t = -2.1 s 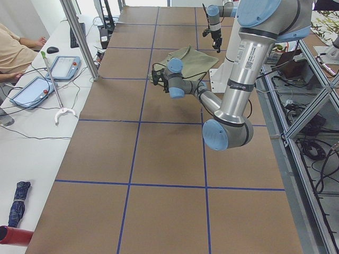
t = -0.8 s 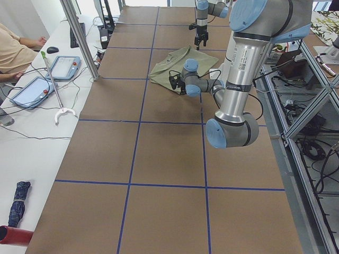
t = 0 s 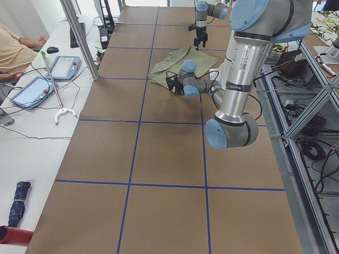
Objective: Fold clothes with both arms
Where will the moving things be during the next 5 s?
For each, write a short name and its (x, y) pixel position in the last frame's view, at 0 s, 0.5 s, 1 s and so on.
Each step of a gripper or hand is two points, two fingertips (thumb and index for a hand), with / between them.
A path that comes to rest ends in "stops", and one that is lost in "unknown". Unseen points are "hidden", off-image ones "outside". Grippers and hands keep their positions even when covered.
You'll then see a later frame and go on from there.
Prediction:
olive green shirt: (184, 68) (173, 74) (162, 79) (158, 80) (155, 81) stops
robot's left gripper: (174, 93)/(174, 93) (151, 94)/(151, 94) (123, 86)/(123, 86) (114, 83)/(113, 80) (126, 89)/(125, 82) (131, 94)/(131, 86) stops
robot's right gripper: (197, 51)/(204, 48) (195, 51)/(201, 48) (190, 49)/(197, 47) (185, 49)/(192, 47) (175, 58)/(181, 55) (173, 68)/(176, 62) (179, 76)/(178, 68) (182, 77)/(180, 68) (183, 68)/(181, 59) (181, 62)/(178, 54) (177, 65)/(178, 57)

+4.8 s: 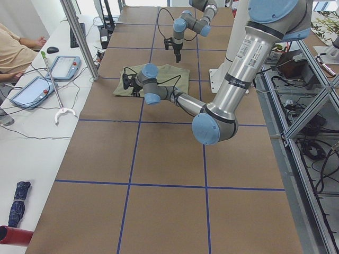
olive green shirt: (154, 81) (154, 81) (154, 81) (154, 81) (154, 81) (154, 81) (154, 81) (154, 81) (156, 80) (158, 80) (160, 79)
robot's left gripper: (132, 95)/(131, 87) (132, 94)/(132, 87) (133, 95)/(132, 87) (133, 94)/(132, 87) (133, 95)/(132, 87) (133, 95)/(132, 87) (133, 95)/(132, 87) (133, 94)/(132, 87) (140, 91)/(138, 83) (160, 91)/(157, 83) (181, 94)/(177, 86)
robot's right gripper: (177, 63)/(176, 55) (180, 70)/(184, 63) (183, 72)/(190, 68) (182, 72)/(188, 70) (181, 72)/(187, 70) (181, 72)/(186, 70) (184, 72)/(185, 72) (185, 71)/(185, 71) (187, 67)/(187, 66) (188, 64)/(189, 64) (189, 63)/(189, 63)

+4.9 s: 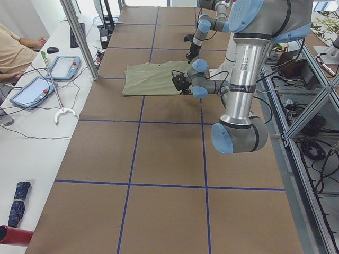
human hand on the right: (43, 38)/(47, 40) (43, 38)/(47, 40) (43, 38)/(47, 40) (43, 38)/(47, 40) (43, 38)/(47, 40) (44, 40)/(47, 41) (44, 42)/(47, 42) (42, 45)/(44, 45) stops
robot's left gripper: (179, 94)/(175, 86) (192, 95)/(188, 88) (197, 96)/(193, 90) (197, 95)/(194, 90) (197, 95)/(195, 90) (197, 93)/(196, 90) (196, 90)/(196, 90) (201, 85)/(201, 85) (207, 74)/(207, 74) (195, 68)/(195, 68) (177, 70)/(177, 69)
robot's right gripper: (189, 63)/(189, 63) (189, 63)/(189, 63) (189, 64)/(189, 63) (189, 63)/(189, 63) (189, 63)/(189, 63) (189, 63)/(189, 63) (189, 64)/(189, 63) (193, 63)/(193, 63) (196, 58)/(197, 58) (187, 49)/(187, 49) (172, 50)/(173, 50)

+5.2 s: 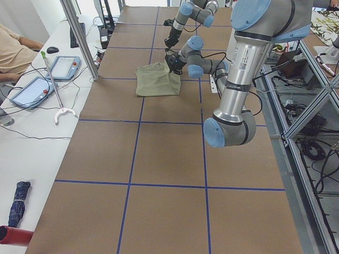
olive green shirt: (159, 79) (158, 80) (156, 80) (154, 80) stops
human hand on the left: (20, 74)/(24, 72) (27, 63)/(31, 63) (33, 53)/(37, 54) outside outside outside outside (13, 83)/(12, 89) (10, 83)/(9, 88) (5, 84)/(5, 87) outside
robot's left gripper: (171, 72)/(171, 72) (159, 78)/(159, 78) (149, 82)/(149, 82) (142, 86)/(142, 85) (135, 88)/(134, 88) (122, 95)/(122, 89) (122, 96)/(122, 90) (116, 108)/(118, 101) (107, 133)/(112, 126) (99, 150)/(105, 142) (104, 165)/(113, 151)
robot's right gripper: (168, 51)/(168, 51) (158, 58)/(158, 58) (151, 63)/(152, 63) (148, 65)/(149, 65) (144, 64)/(146, 64) (133, 59)/(140, 57) (133, 54)/(140, 51) (138, 38)/(142, 34) (146, 21)/(147, 18) (151, 12)/(151, 8) (153, 4)/outside

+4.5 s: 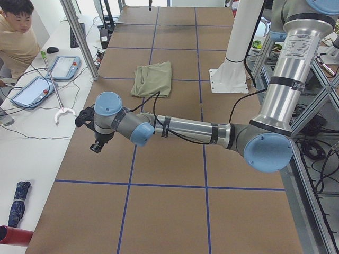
human hand on the right: outside outside outside outside outside outside outside (33, 36)/(38, 38) (34, 30)/(40, 29) (32, 22)/(38, 18) (19, 22)/(18, 19)
human hand on the left: (5, 84)/(5, 87) outside outside outside outside (18, 77)/(17, 81) (21, 71)/(24, 71) (25, 44)/(29, 43) (24, 27)/(32, 27) (20, 23)/(32, 25) (18, 24)/(25, 24)
robot's left gripper: (99, 151)/(105, 143) (105, 166)/(114, 152) (112, 173)/(124, 156) (116, 175)/(127, 158) (120, 175)/(130, 157) (132, 175)/(139, 157) (139, 175)/(146, 157) (141, 173)/(148, 155) (141, 176)/(148, 158) (142, 175)/(148, 157) (138, 172)/(145, 155)
robot's right gripper: (151, 12)/(151, 8) (153, 4)/outside (155, 4)/(156, 0) (156, 7)/(157, 2) (157, 8)/(157, 3) (158, 8)/(158, 3) (162, 9)/(163, 4) (166, 10)/(166, 6) (166, 12)/(167, 7) (168, 9)/(168, 5) (168, 9)/(168, 4)

